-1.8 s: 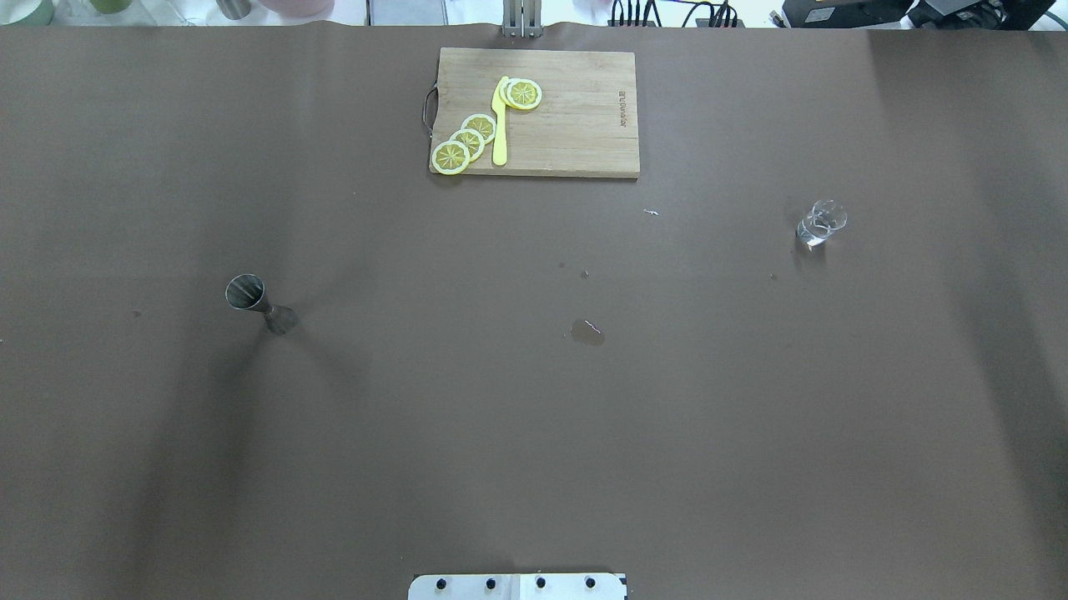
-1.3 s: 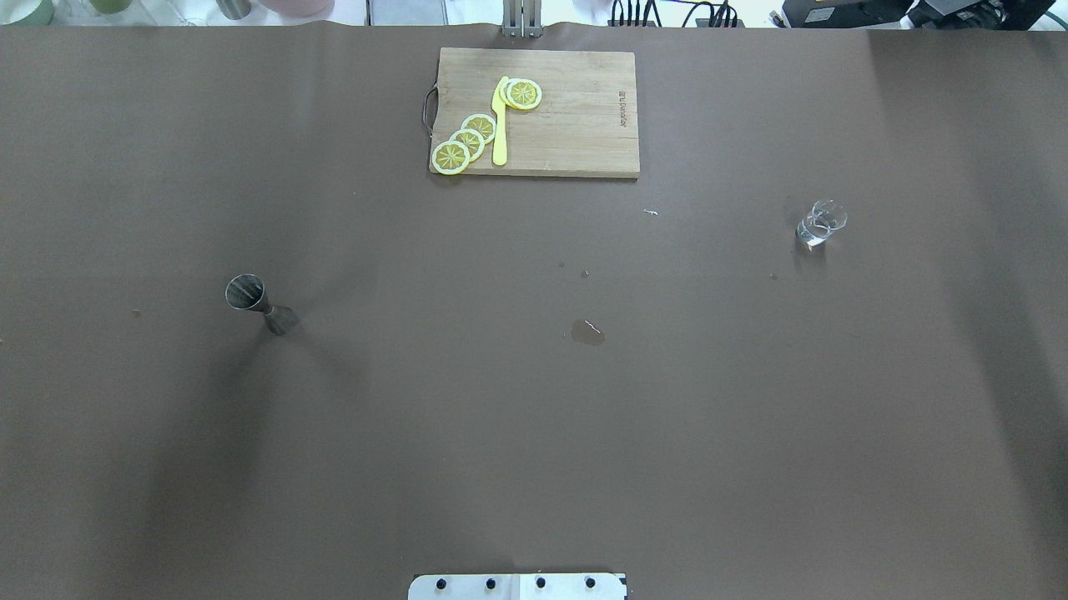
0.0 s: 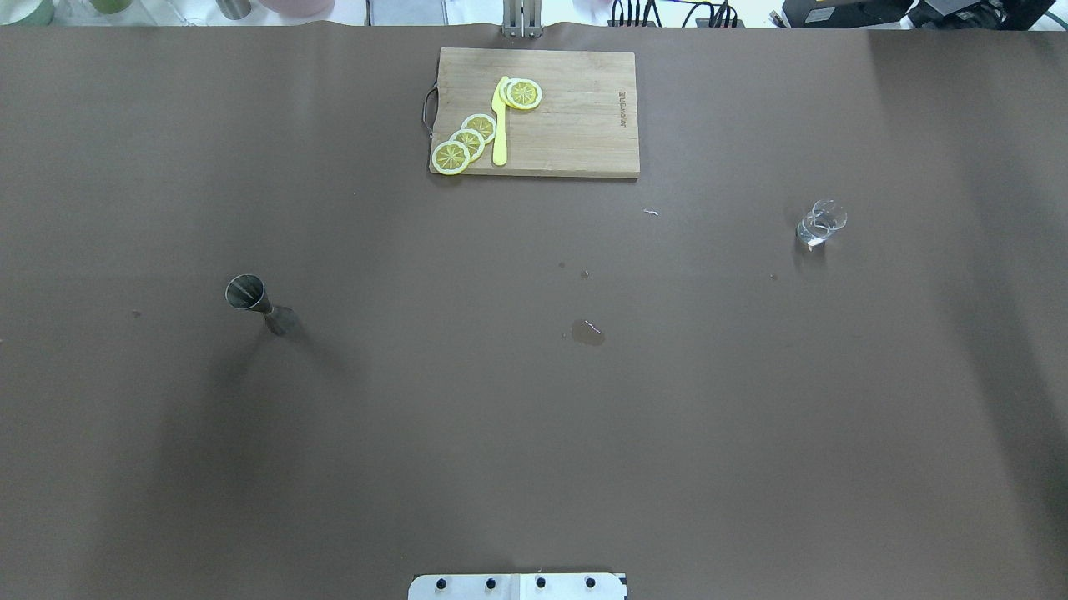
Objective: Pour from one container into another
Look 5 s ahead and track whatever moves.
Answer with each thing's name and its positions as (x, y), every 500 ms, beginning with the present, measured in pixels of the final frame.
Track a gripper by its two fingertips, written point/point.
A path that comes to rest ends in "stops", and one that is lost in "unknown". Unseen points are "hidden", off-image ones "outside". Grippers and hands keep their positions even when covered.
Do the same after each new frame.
robot's left gripper: outside outside outside/(70, 243) (71, 275)/(145, 260) (115, 288)/(187, 274) (151, 310)/(223, 300) (174, 324)/(246, 317) (190, 327)/(260, 321) (200, 329)/(268, 324) (207, 337)/(274, 335) (228, 332)/(294, 330)
robot's right gripper: outside outside outside outside outside (1053, 314)/outside (1058, 380)/outside (1061, 417)/outside (1018, 419)/outside (987, 408)/(1051, 396) (964, 381)/(1028, 374)

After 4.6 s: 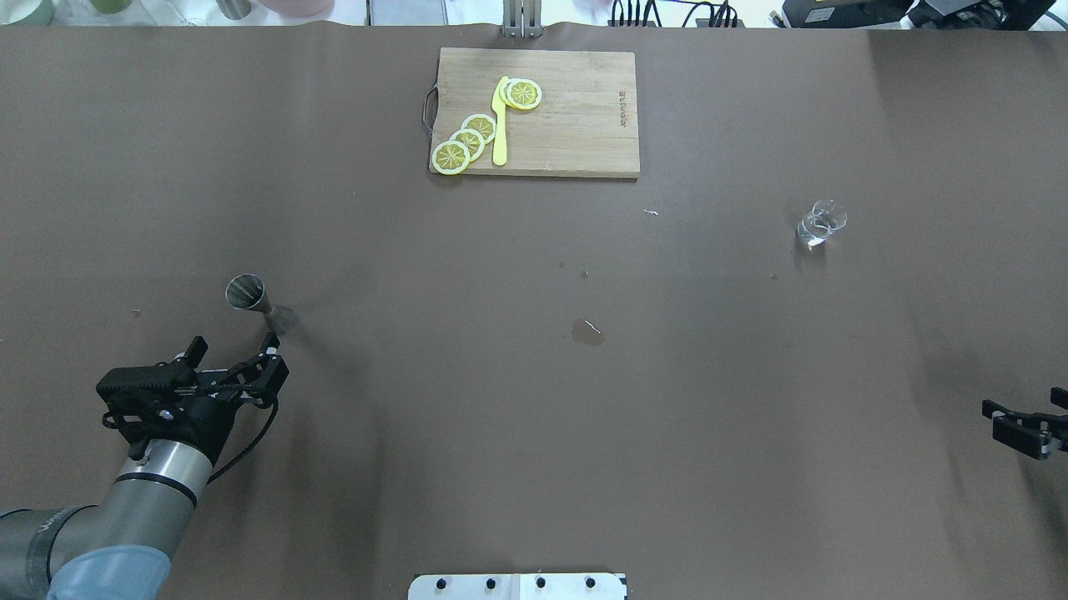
robot's left gripper: (210, 337)/(276, 334) (230, 332)/(295, 329) (229, 334)/(294, 331) (235, 335)/(299, 332) (235, 333)/(298, 330) (231, 323)/(294, 319) (236, 306)/(300, 302) (238, 304)/(301, 299) (242, 303)/(303, 298) stops
robot's right gripper: (984, 405)/(1047, 393) (959, 377)/(1023, 370) (944, 368)/(1009, 358) (923, 359)/(992, 349) (885, 335)/(953, 329) (841, 309)/(906, 308) (830, 293)/(893, 295) (819, 272)/(880, 278) (809, 255)/(870, 262) (814, 246)/(876, 252) (795, 222)/(857, 228)

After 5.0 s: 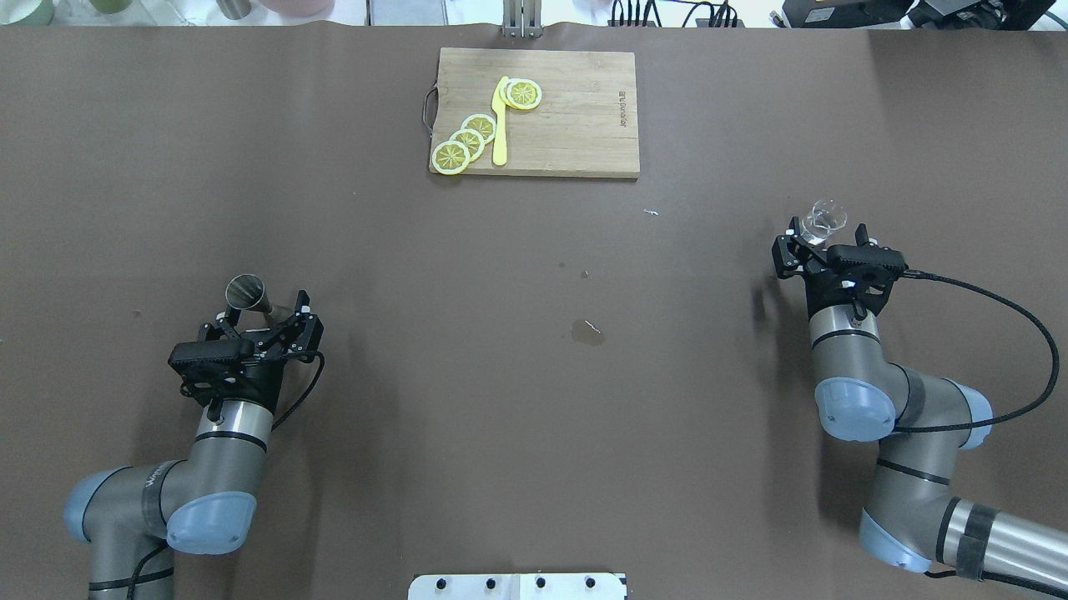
metal jigger: (260, 303) (260, 303) (260, 303) (260, 303) (260, 303) (259, 303) (259, 301) (259, 296) (273, 289) (308, 277) (350, 264)
small clear glass cup: (821, 225) (821, 225) (821, 225) (818, 224) (812, 222) (807, 220) (810, 227) (818, 243) (824, 285) (811, 275) (782, 245)
robot's left gripper: (243, 296)/(305, 292) (243, 295)/(306, 291) (243, 295)/(305, 291) (238, 296)/(300, 293) (240, 297)/(301, 294) (247, 294)/(303, 293) (270, 288)/(284, 288) (270, 287)/(284, 287) (284, 282)/(298, 281) (322, 268)/(337, 268) (357, 256)/(372, 257)
robot's right gripper: (795, 221)/(856, 228) (799, 208)/(859, 217) (788, 205)/(846, 214) (776, 206)/(833, 214) (778, 206)/(826, 213) (787, 206)/(817, 210) (790, 206)/(820, 210) (794, 232)/(825, 235) (800, 276)/(834, 274) (789, 270)/(823, 263) (754, 238)/(787, 225)

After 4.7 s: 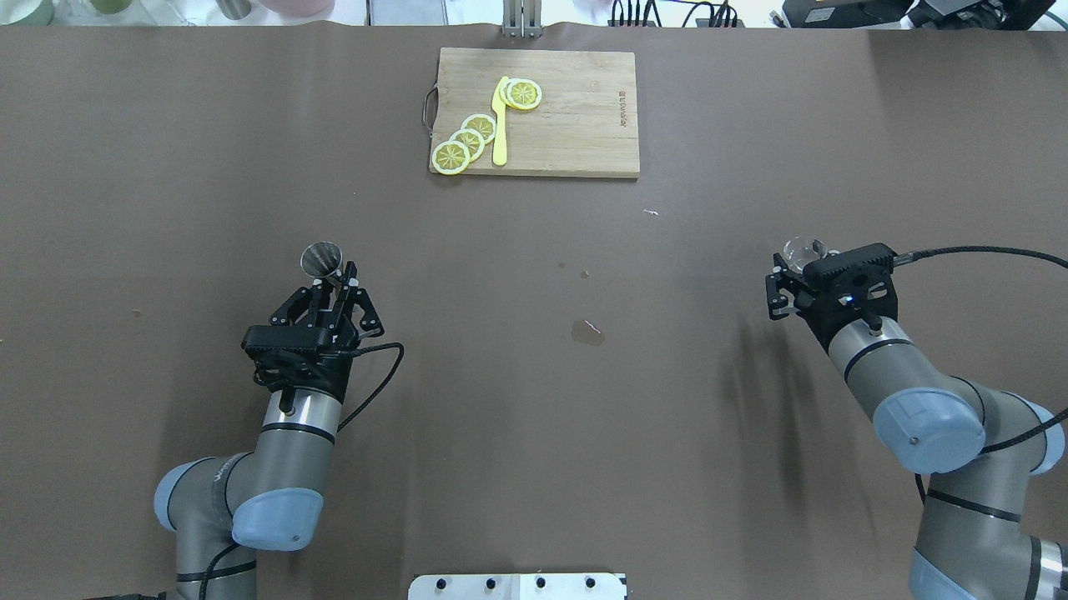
metal jigger: (329, 272) (369, 257) (396, 236) (417, 219) stops
small clear glass cup: (799, 263) (766, 229) (757, 211) (754, 197) (760, 192) (752, 182) (721, 171) (674, 148) (637, 131) (597, 129) (550, 122)
robot's left gripper: (340, 262)/(355, 263) (374, 247)/(390, 249) (397, 224)/(413, 228) (412, 211)/(428, 214) stops
robot's right gripper: (775, 256)/(809, 245) (743, 226)/(776, 212) (730, 209)/(762, 193) (734, 200)/(766, 183) (742, 198)/(773, 179) (739, 189)/(769, 167) (713, 179)/(742, 154) (660, 152)/(687, 123) (624, 142)/(650, 109) (587, 145)/(611, 110) (547, 128)/(570, 91)

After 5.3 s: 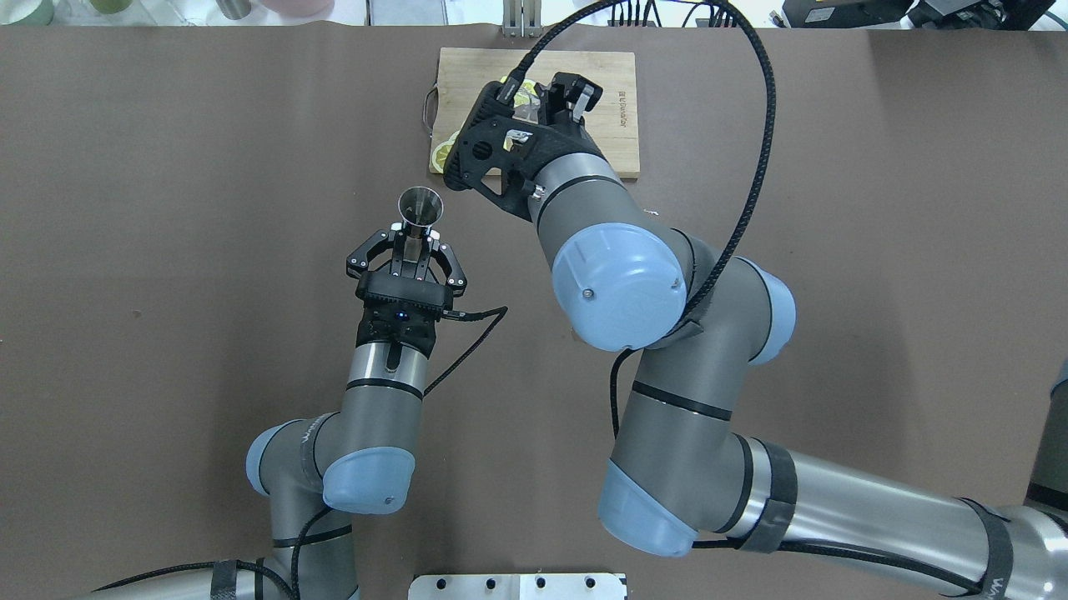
small clear glass cup: (522, 117) (480, 124) (467, 153) (469, 175) (468, 187) (471, 193) (468, 192) (460, 184) (476, 171) (492, 157) (505, 145)
robot's right gripper: (516, 130)/(537, 92) (474, 142)/(493, 104) (469, 175)/(487, 137) (470, 195)/(486, 157) (470, 209)/(485, 171) (477, 214)/(489, 174) (477, 211)/(487, 171) (469, 206)/(479, 165) (469, 205)/(479, 164) (492, 183)/(505, 141) (509, 167)/(524, 125)

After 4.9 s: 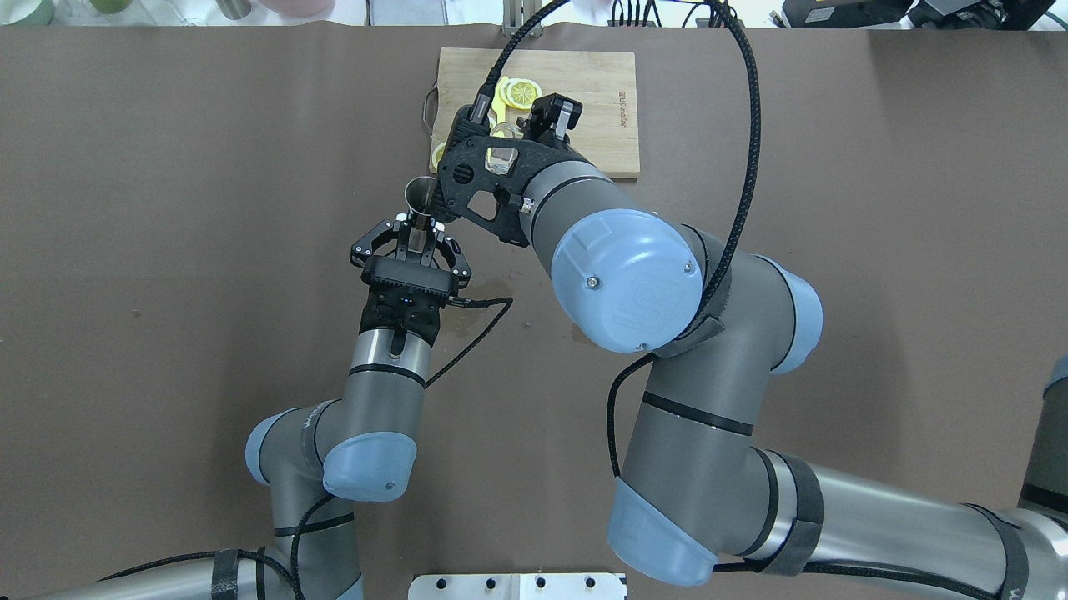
metal jigger: (425, 207) (420, 202) (414, 200) (407, 200) (403, 199) (393, 199) (368, 204) (336, 210) (291, 222) (240, 236) (205, 247)
small clear glass cup: (504, 147) (508, 141) (514, 137) (522, 135) (532, 134) (548, 132) (574, 131) (609, 133) hidden hidden hidden
robot's left gripper: (419, 201)/(435, 206) (418, 197)/(434, 201) (414, 195)/(430, 199) (411, 195)/(427, 198) (407, 194)/(424, 197) (399, 194)/(416, 197) (378, 198)/(394, 201) (348, 203)/(364, 206) (308, 215)/(324, 219) (252, 232)/(268, 236) (218, 243)/(233, 247)
robot's right gripper: (507, 168)/(522, 126) (510, 165)/(525, 124) (513, 161)/(529, 119) (519, 162)/(535, 120) (527, 163)/(542, 121) (536, 162)/(550, 120) (561, 147)/(576, 103) (587, 151)/(605, 108) (604, 149)/(622, 107) (651, 153)/(674, 114) (692, 171)/(721, 137)

